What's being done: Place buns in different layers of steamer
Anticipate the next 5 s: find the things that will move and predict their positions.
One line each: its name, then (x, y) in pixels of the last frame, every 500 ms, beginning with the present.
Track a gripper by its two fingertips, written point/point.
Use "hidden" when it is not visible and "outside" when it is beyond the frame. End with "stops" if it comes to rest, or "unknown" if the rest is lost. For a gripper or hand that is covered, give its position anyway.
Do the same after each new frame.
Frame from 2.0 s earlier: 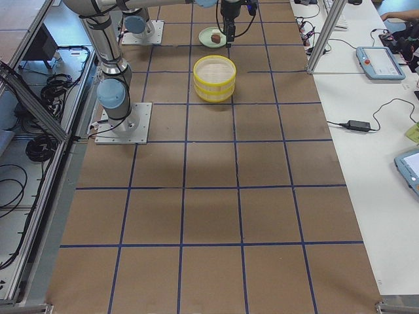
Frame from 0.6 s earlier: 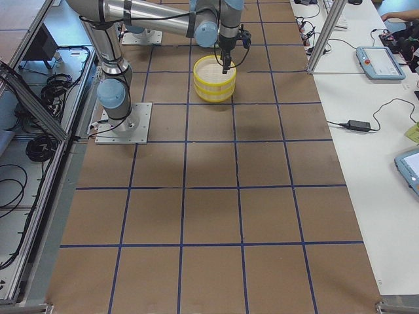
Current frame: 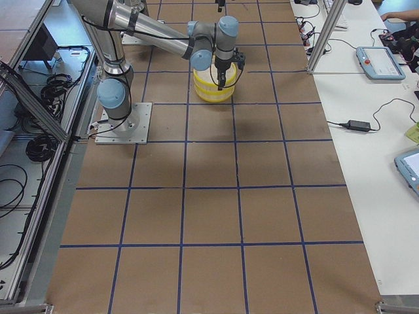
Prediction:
yellow steamer layer: (215, 74) (216, 74) (217, 73) (220, 80) (224, 89) (226, 97) (226, 99) (226, 102) stops
white bun: hidden hidden hidden hidden hidden (216, 32) (218, 28) (219, 24) (220, 8) (221, 16) (223, 32)
robot's left gripper: (217, 4)/(219, 11) (220, 11)/(222, 20) (223, 19)/(225, 28) (223, 24)/(225, 33) (220, 26)/(222, 34) (219, 27)/(221, 34) (220, 29)/(221, 32) (223, 25)/(223, 26) (223, 6)/(223, 6) (225, 13)/(225, 13) (226, 34)/(227, 34)
robot's right gripper: (219, 79)/(220, 90) (218, 83)/(219, 90) (218, 86)/(218, 87) (219, 85)/(219, 86) (227, 94)/(227, 96) (228, 114)/(228, 115) (227, 117)/(227, 119) stops

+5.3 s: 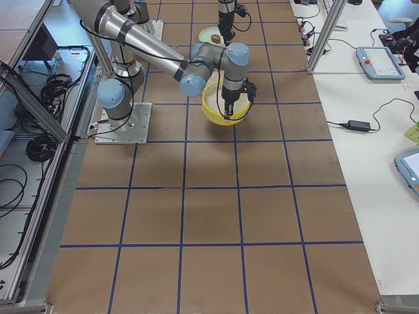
yellow steamer layer: (226, 103) (226, 103) (226, 95) (227, 85) (227, 76) (224, 74) (221, 72) (220, 72) (219, 73) stops
robot's left gripper: (227, 44)/(227, 44) (225, 52)/(225, 53) (225, 59)/(229, 61) (228, 37)/(233, 45) (220, 26)/(223, 34) (215, 26)/(218, 35) (216, 28)/(219, 36) (216, 30)/(220, 38) (218, 33)/(220, 40) (220, 34)/(220, 36) (222, 22)/(223, 23)
robot's right gripper: (227, 117)/(227, 119) (227, 117)/(227, 119) (227, 117)/(227, 118) (227, 113)/(227, 114) (229, 90)/(229, 91) (226, 80)/(226, 81) (225, 82)/(225, 83) (224, 84)/(224, 85) stops

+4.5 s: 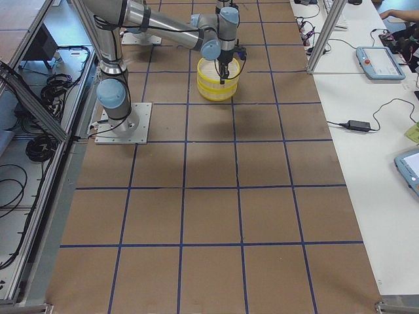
brown bun: hidden hidden hidden hidden (223, 45) (225, 57) (228, 70) stops
robot's left gripper: (220, 34)/(220, 36) (222, 23)/(223, 23) (224, 15)/(224, 16) (224, 19)/(224, 20) (226, 36)/(226, 37) (223, 53)/(224, 54) (219, 50)/(227, 55) (233, 23)/(237, 29) outside outside outside
robot's right gripper: (222, 83)/(222, 84) (221, 84)/(221, 85) (221, 82)/(222, 86) (225, 62)/(228, 73) (230, 39)/(231, 52) stops

